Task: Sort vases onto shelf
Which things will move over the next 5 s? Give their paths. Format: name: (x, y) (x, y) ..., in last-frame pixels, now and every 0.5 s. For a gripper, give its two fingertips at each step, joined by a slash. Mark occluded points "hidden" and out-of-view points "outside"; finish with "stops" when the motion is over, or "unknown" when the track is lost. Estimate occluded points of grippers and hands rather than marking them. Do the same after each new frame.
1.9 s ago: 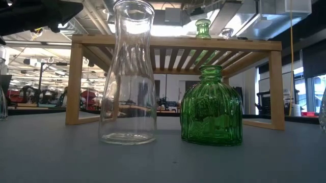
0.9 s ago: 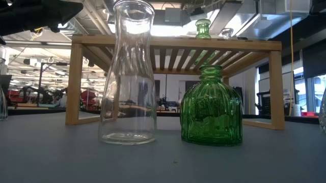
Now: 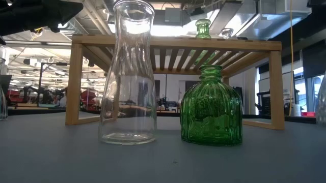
clear cut-glass conical vase: (322, 99) (316, 43) (283, 14) (259, 20) (236, 24) (235, 25) stops
robot's right gripper: outside outside/(322, 6) outside outside (233, 4)/(234, 6) (231, 6)/(232, 9) (226, 9)/(228, 12) (225, 4)/(227, 10) (224, 5)/(226, 8) outside/(221, 0) outside

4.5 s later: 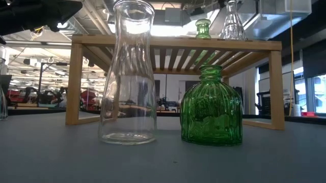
robot's right gripper: outside/(222, 2) outside outside (245, 10)/(242, 15) (237, 22)/(235, 23) (240, 25)/(239, 25) (275, 2)/(270, 14) outside outside outside outside

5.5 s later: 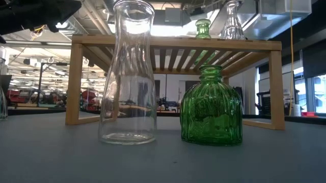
smooth clear glass carafe vase: hidden hidden hidden hidden (319, 80) (313, 82) (314, 82) (314, 82) (312, 75) (307, 56) (302, 38)
robot's right gripper: outside outside outside outside (323, 31)/(323, 42) outside/(325, 44) outside outside (320, 45)/(317, 62) (304, 50)/(304, 57) (295, 12)/(296, 21)

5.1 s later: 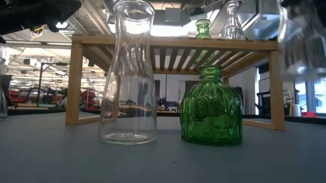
smooth clear glass carafe vase: (302, 35) (270, 20) (243, 11) (246, 12) (250, 11) (249, 14) (248, 16) (248, 17) (246, 17) (242, 18) (241, 18)
robot's right gripper: (286, 1)/(289, 10) outside outside outside outside outside outside outside outside outside/(241, 0) outside/(241, 2)

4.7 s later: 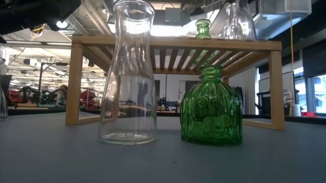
robot's left gripper: (80, 1)/outside (80, 1)/outside (80, 1)/outside (80, 1)/outside (84, 9)/(84, 6) (101, 2)/outside outside outside outside (207, 20)/(209, 6) (212, 31)/(216, 15)
robot's right gripper: outside/(241, 1) (234, 1)/(246, 6) outside outside outside outside outside outside outside outside outside

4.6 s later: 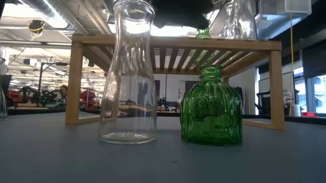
wide green ribbed glass vase: (211, 109) (211, 109) (211, 109) (211, 109) (211, 109) (211, 109) (211, 109) (211, 109) (211, 109) (213, 56) (205, 5)
robot's left gripper: (208, 26)/(211, 13) (216, 33)/(221, 17) (215, 69)/(221, 61) (214, 74)/(219, 65) (214, 78)/(219, 70) (232, 50)/(240, 36) (218, 79)/(223, 72) (215, 80)/(218, 75) (216, 79)/(218, 75) (222, 29)/(224, 22) outside

